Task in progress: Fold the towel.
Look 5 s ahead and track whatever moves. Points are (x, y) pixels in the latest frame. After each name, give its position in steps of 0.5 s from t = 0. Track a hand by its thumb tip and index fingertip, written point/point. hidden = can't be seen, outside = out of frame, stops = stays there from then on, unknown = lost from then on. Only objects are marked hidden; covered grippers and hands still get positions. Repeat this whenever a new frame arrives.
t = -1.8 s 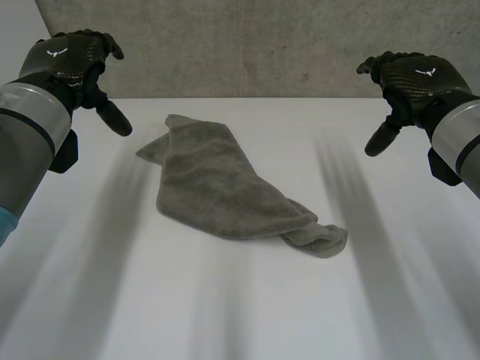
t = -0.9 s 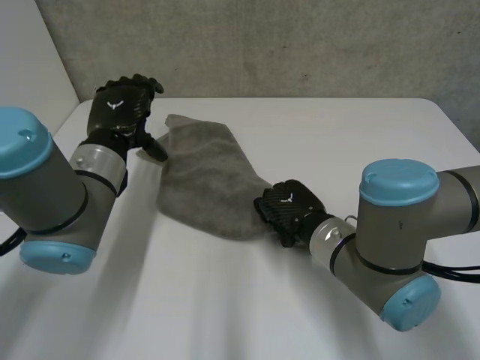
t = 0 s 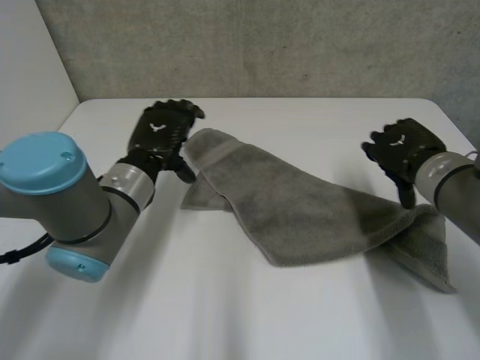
gray towel: (311, 212) (311, 212) (311, 212) (312, 211) (314, 209) (316, 207) (309, 218) (244, 54) (236, 209) (246, 209) (249, 213)
left robot hand: (192, 180)/(202, 116) (219, 208)/(244, 169) (223, 197)/(235, 183) (228, 192)/(239, 179) (233, 187)/(243, 176) (238, 182)/(247, 173) (230, 181)/(240, 173) outside (205, 229)/(217, 207) (197, 222)/(209, 186) (177, 221)/(189, 179)
right robot hand: (408, 205)/(365, 148) (352, 231)/(309, 172) (347, 247)/(305, 191) (330, 248)/(297, 201) (313, 248)/(289, 211) (297, 247)/(282, 218) (319, 225)/(287, 202) outside (295, 191)/(273, 168) (314, 214)/(298, 189) (327, 221)/(317, 196)

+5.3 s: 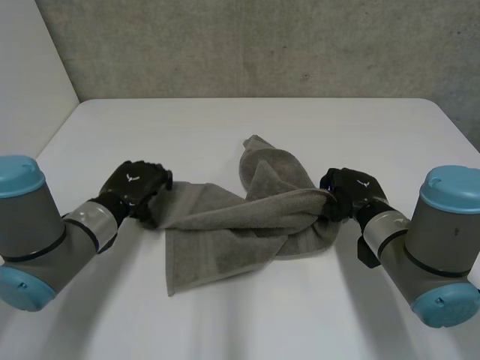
gray towel: (246, 218) (246, 218) (226, 209) (207, 200) (187, 191) (242, 143) (259, 100) (252, 59) (244, 19) (236, 165) (237, 164)
left robot hand: (154, 224)/(169, 187) (175, 236)/(189, 209) (149, 196)/(160, 174) (123, 157)/(132, 140) (97, 117)/(103, 105) (106, 70)/(114, 54) outside outside outside (115, 160)/(119, 150) (101, 159)/(105, 150)
right robot hand: (330, 211)/(324, 188) (330, 212)/(324, 189) (334, 202)/(326, 181) (338, 191)/(329, 173) (342, 180)/(331, 166) (350, 149)/(337, 132) (356, 108)/(343, 91) (361, 60)/(349, 46) (366, 12)/(355, 0) (346, 198)/(335, 182) (365, 200)/(362, 183)

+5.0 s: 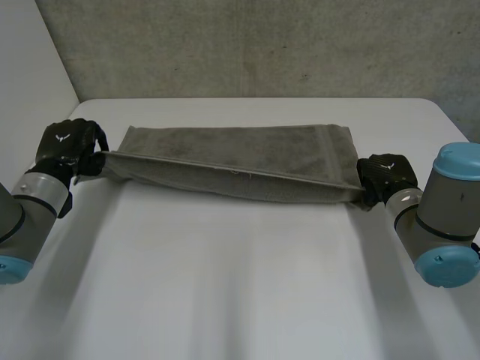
gray towel: (237, 164) (233, 101) (239, 146) (244, 152) (248, 163) (250, 178) (253, 186) (253, 187) (253, 187) (253, 187) (255, 191)
left robot hand: (101, 159)/(105, 150) (29, 13)/(34, 0) (95, 62)/(98, 47) (115, 119)/(118, 108) (124, 144)/(128, 134) (125, 148)/(131, 138) (132, 160)/(138, 115) (134, 183)/(136, 125) (134, 203)/(132, 141) stops
right robot hand: (365, 200)/(362, 183) (447, 22)/(439, 2) (395, 66)/(386, 41) (380, 143)/(371, 124) (375, 167)/(367, 151) (379, 156)/(370, 141) (379, 163)/(366, 119) (385, 194)/(370, 148) (393, 221)/(378, 182) (398, 209)/(387, 184) (350, 202)/(332, 168)

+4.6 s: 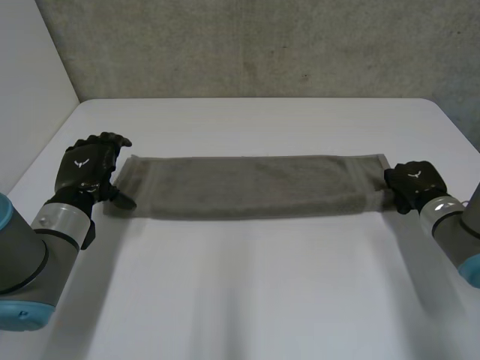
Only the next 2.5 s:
gray towel: (253, 187) (256, 192) (258, 196) (258, 197) (271, 198) (264, 205)
left robot hand: (133, 206)/(129, 144) (133, 206)/(129, 143) (133, 206)/(129, 142) (139, 210)/(136, 145) (142, 210)/(139, 145) (158, 186)/(157, 117)
right robot hand: (399, 207)/(389, 184) (338, 200)/(317, 164) (276, 193)/(246, 144) (315, 216)/(293, 182) (353, 204)/(340, 181) (289, 217)/(262, 180)

